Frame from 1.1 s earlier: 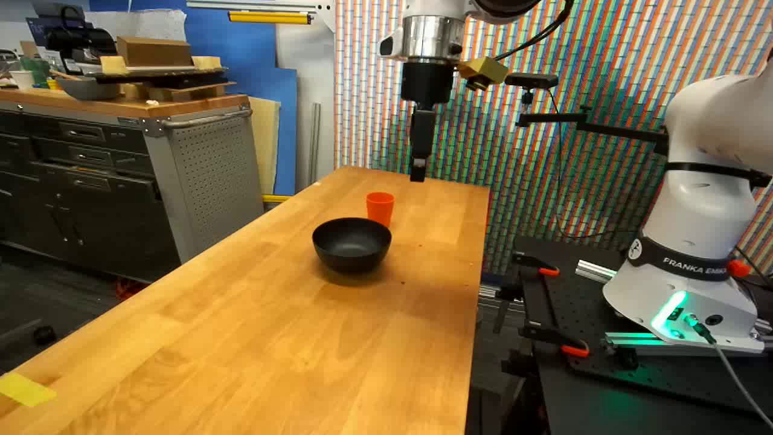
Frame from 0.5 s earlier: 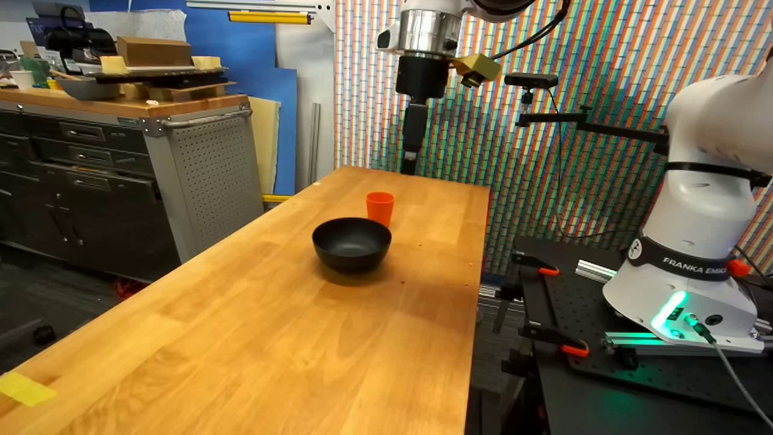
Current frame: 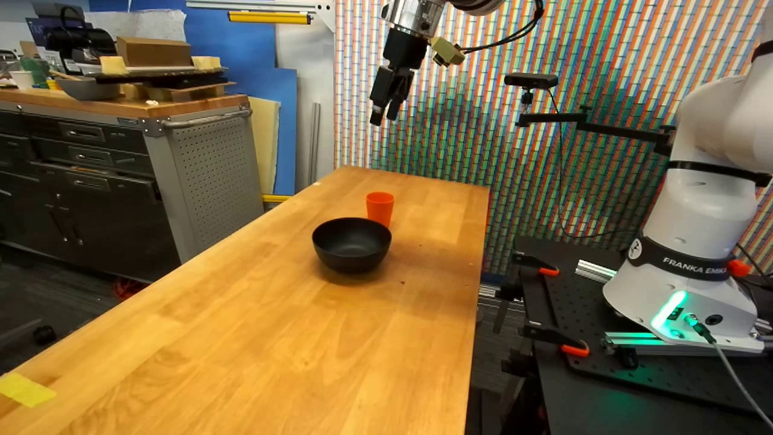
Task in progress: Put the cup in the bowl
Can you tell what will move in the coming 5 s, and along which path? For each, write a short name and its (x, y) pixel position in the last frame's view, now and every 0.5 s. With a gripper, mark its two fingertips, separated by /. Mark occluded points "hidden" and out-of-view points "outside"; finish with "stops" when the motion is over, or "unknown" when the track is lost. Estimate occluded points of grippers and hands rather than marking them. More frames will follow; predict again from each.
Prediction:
orange plastic cup: (379, 209) (379, 209) (379, 209) (379, 209) (380, 209) (380, 210) (382, 210) (379, 210) (372, 213) (364, 216) (355, 220)
black bowl: (351, 244) (351, 244) (351, 244) (351, 244) (351, 244) (351, 244) (351, 244) (351, 244) (347, 248) (339, 254) (332, 260)
gripper: (390, 119)/(376, 125) (407, 151)/(389, 159) (406, 166)/(386, 175) (407, 179)/(386, 188) (411, 190)/(390, 201) (400, 206)/(387, 213) (390, 210)/(389, 210) (388, 200)/(387, 201) (387, 197)/(386, 198) (380, 195)/(379, 196) (363, 200)/(362, 201)

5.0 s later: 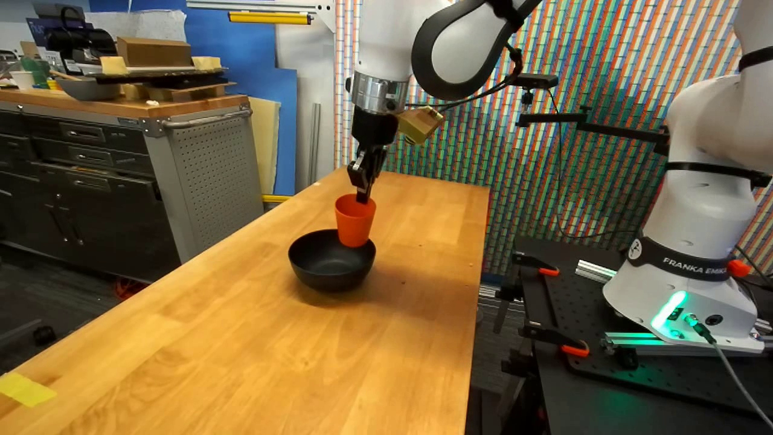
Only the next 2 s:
orange plastic cup: (355, 220) (344, 240) (338, 253) stops
gripper: (363, 200)/(362, 201) (356, 230)/(355, 231) (349, 233)/(343, 238) (354, 205)/(335, 218) (386, 157)/(365, 168)

